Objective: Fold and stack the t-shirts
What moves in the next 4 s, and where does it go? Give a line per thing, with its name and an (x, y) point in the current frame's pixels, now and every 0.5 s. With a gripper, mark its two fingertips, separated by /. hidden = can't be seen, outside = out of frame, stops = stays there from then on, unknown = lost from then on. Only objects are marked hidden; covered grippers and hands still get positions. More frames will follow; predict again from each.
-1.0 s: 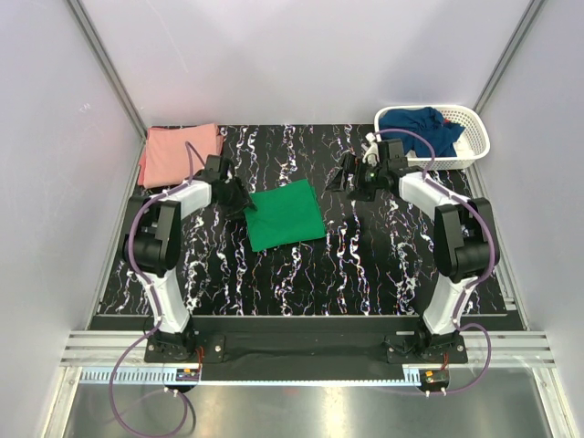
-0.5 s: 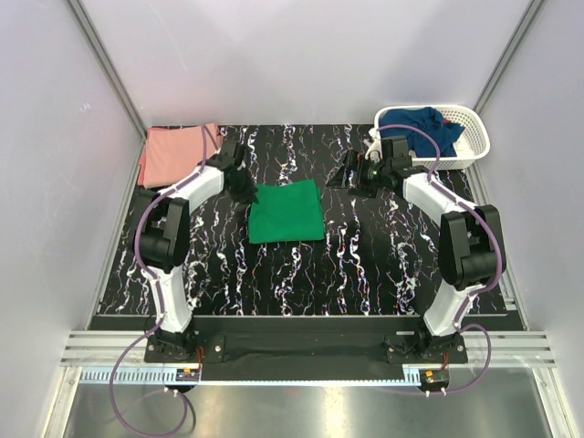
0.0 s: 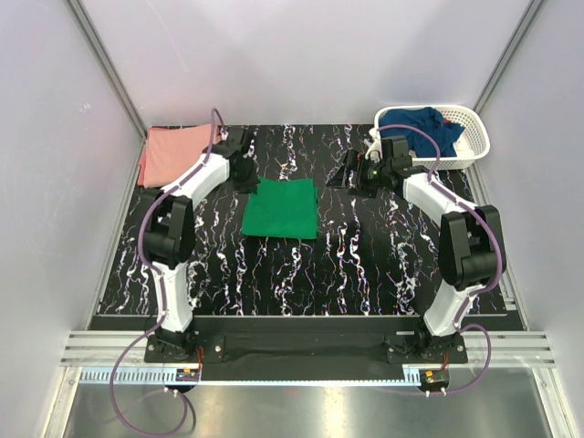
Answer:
folded green t-shirt: (281, 209) (243, 179) (216, 167) (200, 161) (183, 154) (176, 151) stops
robot's left gripper: (254, 192)/(254, 192) (224, 155)/(224, 155) (196, 127)/(196, 127) (144, 130)/(146, 129) (157, 137)/(173, 131) (214, 163)/(225, 159) (226, 156)/(238, 153) (239, 175)/(264, 182) (234, 197)/(258, 206)
robot's right gripper: (329, 186)/(348, 192) (329, 180)/(347, 186) (327, 175)/(346, 181) (326, 174)/(344, 180) (325, 175)/(344, 182) (326, 177)/(344, 184) (329, 176)/(349, 183) (343, 175)/(364, 179) (350, 192)/(370, 196)

